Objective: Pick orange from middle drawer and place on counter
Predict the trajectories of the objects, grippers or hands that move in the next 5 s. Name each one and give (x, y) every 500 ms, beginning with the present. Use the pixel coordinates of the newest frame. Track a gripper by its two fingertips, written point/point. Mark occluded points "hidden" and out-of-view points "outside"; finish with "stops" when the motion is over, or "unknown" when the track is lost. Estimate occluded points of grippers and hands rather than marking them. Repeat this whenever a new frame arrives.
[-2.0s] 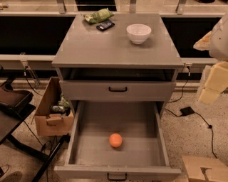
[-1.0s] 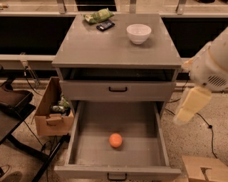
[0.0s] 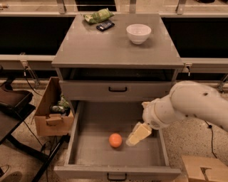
orange: (115, 140) (115, 140) (115, 140) (115, 140) (115, 140) (115, 140) (115, 140) (115, 140) (115, 140) (114, 140) (117, 128)
robot gripper: (129, 144)/(142, 104) (127, 139)/(142, 100) (126, 142)/(141, 106) (124, 146)/(139, 115) (123, 150)/(137, 120) (120, 153)/(133, 125) (115, 154)/(128, 127) (111, 153)/(122, 128) (108, 150)/(116, 132) (108, 147)/(115, 133) (111, 134)/(118, 120)

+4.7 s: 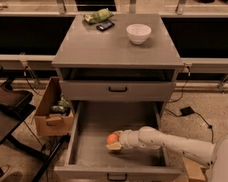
orange: (114, 140) (119, 121) (125, 102) (129, 77) (138, 53) (136, 45) (124, 44) (108, 45) (98, 45) (92, 46) (90, 47)
robot gripper: (108, 146)/(114, 133) (113, 127)/(119, 114) (118, 108)/(125, 95) (121, 82)/(128, 70) (130, 59)/(136, 45) (128, 50)/(134, 38) (116, 49)/(122, 36) (101, 50)/(108, 37) (92, 49)/(98, 37) (85, 51)/(92, 39) (83, 51)/(90, 39)

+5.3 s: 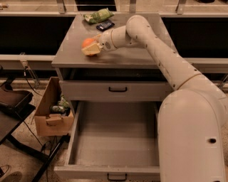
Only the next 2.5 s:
robot gripper: (83, 51)/(90, 39) (83, 53)/(92, 38) (82, 59)/(98, 33) (84, 53)/(99, 24) (103, 39)/(116, 7) (120, 31)/(134, 0)

